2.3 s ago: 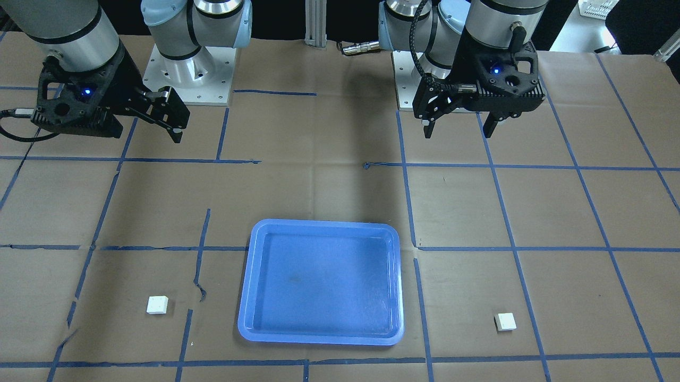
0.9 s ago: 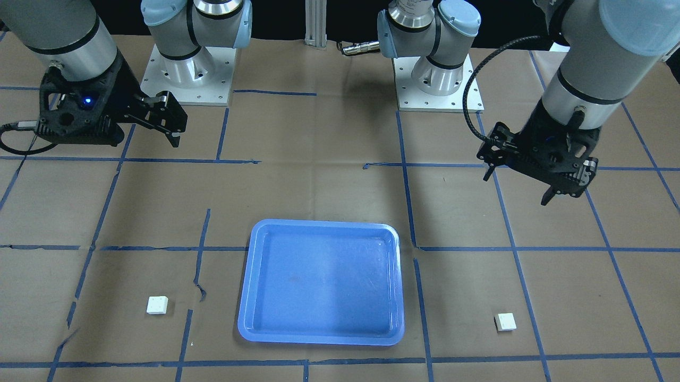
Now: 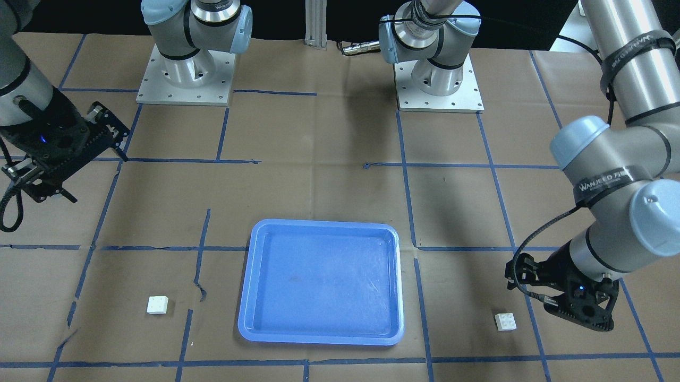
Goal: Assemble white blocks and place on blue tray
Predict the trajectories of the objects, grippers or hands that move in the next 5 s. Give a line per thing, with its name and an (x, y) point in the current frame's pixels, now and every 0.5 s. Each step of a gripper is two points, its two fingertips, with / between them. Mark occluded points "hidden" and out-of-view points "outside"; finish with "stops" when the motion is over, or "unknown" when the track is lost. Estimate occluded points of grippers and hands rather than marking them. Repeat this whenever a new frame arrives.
small white block: (157, 306) (157, 306) (157, 306) (157, 306) (157, 306) (157, 306) (157, 306) (149, 307) (141, 309) (135, 306) (145, 286)
small white block: (505, 322) (505, 322) (508, 323) (512, 325) (489, 312) (435, 282) (380, 251) (366, 256) (353, 260) (341, 263) (340, 264)
robot's left gripper: (554, 303)/(510, 287) (543, 317)/(502, 311) (528, 322)/(492, 319) (522, 323)/(493, 321) (515, 324)/(499, 322) (452, 304)/(436, 297) (388, 255)/(375, 244) (371, 249)/(365, 234) (349, 260)/(347, 245) (341, 272)/(340, 257) (338, 280)/(338, 266)
robot's right gripper: (117, 163)/(72, 201) (79, 186)/(51, 234) (97, 234)/(78, 282) (125, 269)/(113, 316) (149, 284)/(140, 328) (156, 284)/(149, 326) (158, 289)/(152, 324) (157, 299)/(154, 318) (146, 305)/(142, 322) (134, 297)/(129, 315) (145, 266)/(140, 284)

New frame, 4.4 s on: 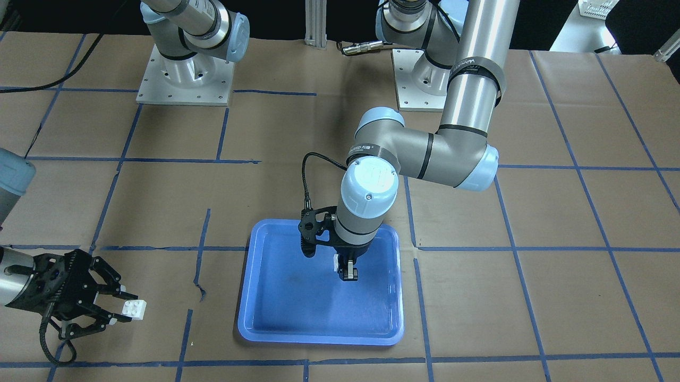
small white block: (134, 310) (143, 290) (152, 269) (158, 260) (161, 260) (201, 268) (253, 278) (313, 279) (317, 276) (317, 273) (319, 270)
robot's left gripper: (341, 270)/(340, 255) (338, 280)/(338, 265) (338, 285)/(337, 261) (339, 287)/(338, 256) (344, 280)/(341, 247) (372, 246)/(356, 213) (407, 189)/(374, 161) (434, 165)/(389, 153) (441, 151)/(390, 153) (443, 139)/(391, 141) (447, 138)/(396, 140)
robot's right gripper: (135, 301)/(130, 319) (141, 271)/(136, 290) (156, 252)/(151, 270) (158, 252)/(153, 269) (166, 253)/(162, 271) (213, 265)/(208, 282) (277, 272)/(274, 288) (316, 271)/(314, 287) (317, 267)/(315, 281) (317, 263)/(315, 277) (324, 259)/(323, 273)

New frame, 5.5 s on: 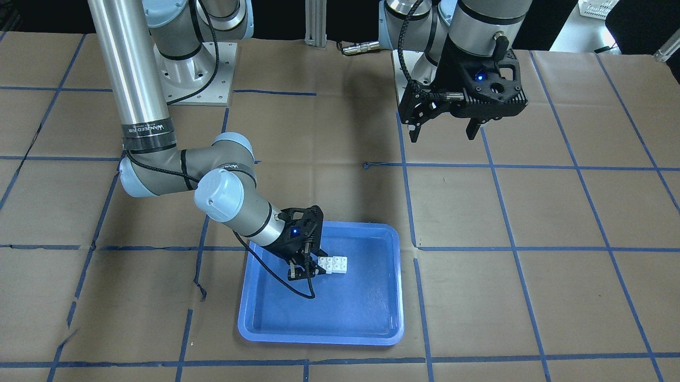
robot's left gripper: (465, 138)/(413, 140) (477, 137)/(425, 139) stops
robot's right gripper: (325, 258)/(323, 272) (325, 257)/(323, 271) (325, 257)/(323, 271) (325, 257)/(323, 271) (325, 257)/(323, 271) (329, 245)/(325, 276) (326, 244)/(320, 281) (300, 235)/(287, 274) (252, 214)/(216, 246) (207, 182)/(154, 191) (175, 138)/(118, 138)

